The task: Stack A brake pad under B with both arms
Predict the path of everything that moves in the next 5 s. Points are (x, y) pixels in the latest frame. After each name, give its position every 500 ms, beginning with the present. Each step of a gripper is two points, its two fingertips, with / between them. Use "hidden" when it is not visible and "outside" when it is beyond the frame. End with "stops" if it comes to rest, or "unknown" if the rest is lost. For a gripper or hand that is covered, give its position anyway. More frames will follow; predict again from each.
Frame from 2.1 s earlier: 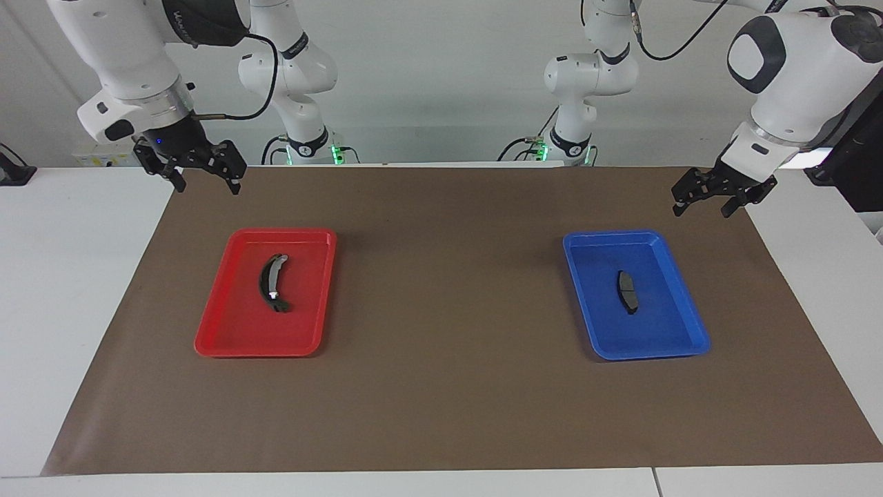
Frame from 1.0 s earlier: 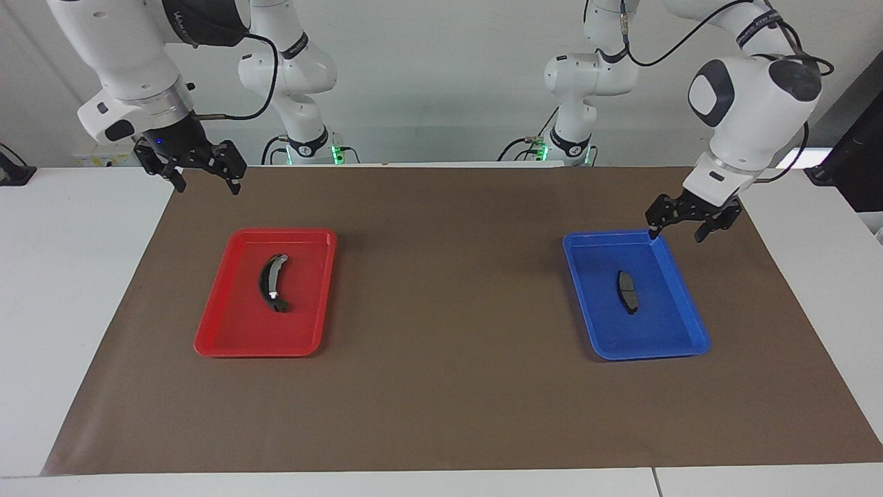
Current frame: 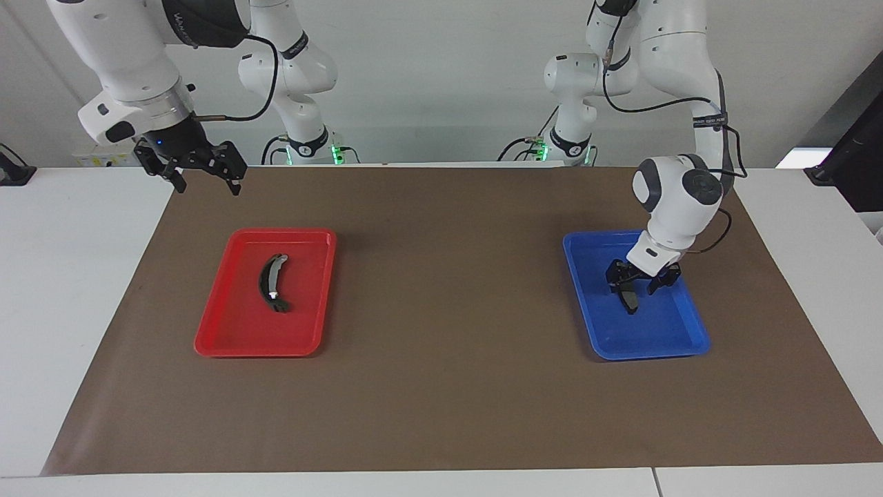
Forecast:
flat dark brake pad: (626, 291) (603, 283) (580, 275) (512, 287) (475, 297) stops
curved brake shoe: (273, 282) (273, 282) (273, 282) (273, 282) (273, 282) (273, 282) (273, 282) (273, 282) (297, 284) (375, 291) (431, 294)
robot's left gripper: (618, 289)/(653, 290) (626, 287)/(640, 288) (584, 270)/(600, 271) (496, 281)/(511, 281) (462, 295)/(484, 296) (490, 293)/(529, 292) (609, 262)/(651, 261) (676, 217)/(721, 217) (683, 208)/(729, 209) stops
robot's right gripper: (183, 188)/(233, 191) (183, 188)/(233, 191) (183, 189)/(234, 191) (190, 218)/(237, 220) (216, 269)/(259, 270) (244, 280)/(283, 278) (248, 284)/(286, 280) (260, 286)/(278, 285) (276, 284)/(294, 283) (362, 286)/(380, 287) (421, 295)/(438, 296)

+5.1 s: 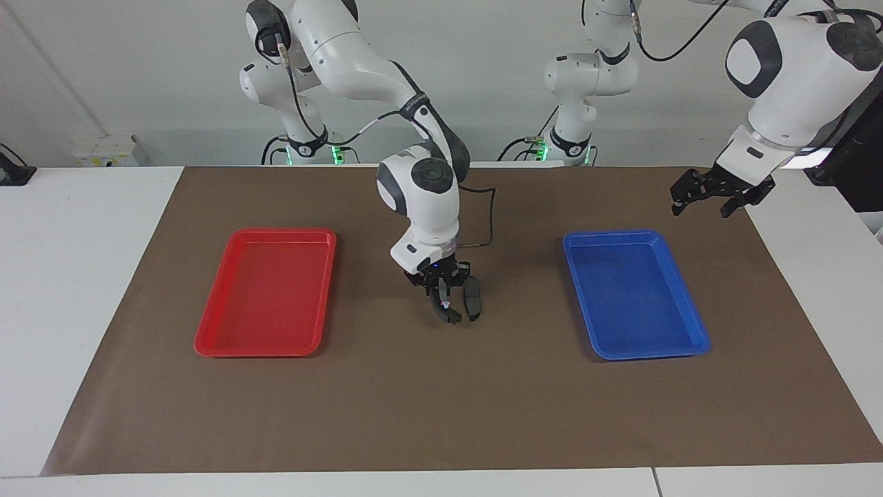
curved brake shoe: (444, 294) (463, 289) (468, 291) stops
robot's right gripper: (429, 294)/(447, 294) (451, 290)/(468, 290) (452, 294)/(469, 293) (453, 296)/(470, 296) (442, 295)/(480, 295) (354, 291)/(397, 297) (248, 242)/(294, 249) (182, 193)/(230, 200) (188, 188)/(238, 192) stops

